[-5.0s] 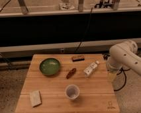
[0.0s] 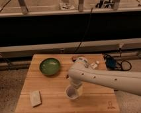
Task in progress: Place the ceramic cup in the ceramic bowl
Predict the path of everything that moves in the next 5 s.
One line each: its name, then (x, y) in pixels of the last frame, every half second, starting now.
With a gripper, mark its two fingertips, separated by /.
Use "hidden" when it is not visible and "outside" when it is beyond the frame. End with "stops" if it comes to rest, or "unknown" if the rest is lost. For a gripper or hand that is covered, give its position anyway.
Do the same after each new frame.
white cup: (72, 92) (72, 92) (72, 93) (71, 92) (72, 92) (71, 91) (71, 89) (71, 88) (71, 86) (71, 85) (70, 83)
robot gripper: (80, 95)/(72, 86) (80, 96)/(72, 86) (80, 98)/(71, 86) (80, 97)/(71, 86) (81, 98)/(72, 86) (81, 97)/(72, 86) (80, 96)/(71, 85) (79, 94)/(71, 85) (78, 93)/(71, 84) (77, 91)/(71, 84) (76, 89)/(71, 84)

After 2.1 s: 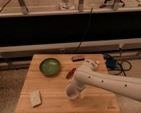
white cup: (72, 92) (71, 91) (71, 89) (71, 87) (71, 86) (70, 84) (70, 83) (68, 81) (66, 79) (64, 78) (63, 76)
robot gripper: (82, 98)/(72, 86) (81, 97)/(72, 86) (80, 95)/(71, 85) (79, 94)/(71, 85) (78, 92)/(71, 84) (77, 91)/(71, 84) (75, 89)/(70, 83) (74, 87)/(68, 81) (72, 85)/(66, 80) (70, 82)/(64, 78) (68, 80)/(62, 76)

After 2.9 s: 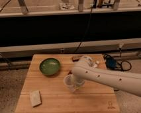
white cup: (70, 83) (68, 81) (67, 80) (65, 78) (63, 76) (61, 75) (59, 73) (57, 71) (56, 70) (54, 68) (52, 66)
robot gripper: (76, 89)/(71, 84) (74, 87)/(69, 82) (72, 85)/(66, 80) (70, 83)/(64, 78) (68, 81)/(62, 76) (66, 78)/(60, 75) (65, 76)/(58, 73) (63, 74)/(56, 71) (61, 72)/(53, 69) (59, 69)/(51, 68) (57, 67)/(49, 66)

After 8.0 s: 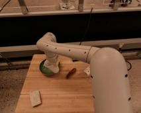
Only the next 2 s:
white cup: (52, 66) (50, 66) (49, 65) (49, 65) (51, 66)
robot gripper: (57, 67)/(49, 66) (56, 66)/(47, 65) (54, 65)/(46, 64) (55, 65)/(44, 64) (57, 64)/(46, 64)

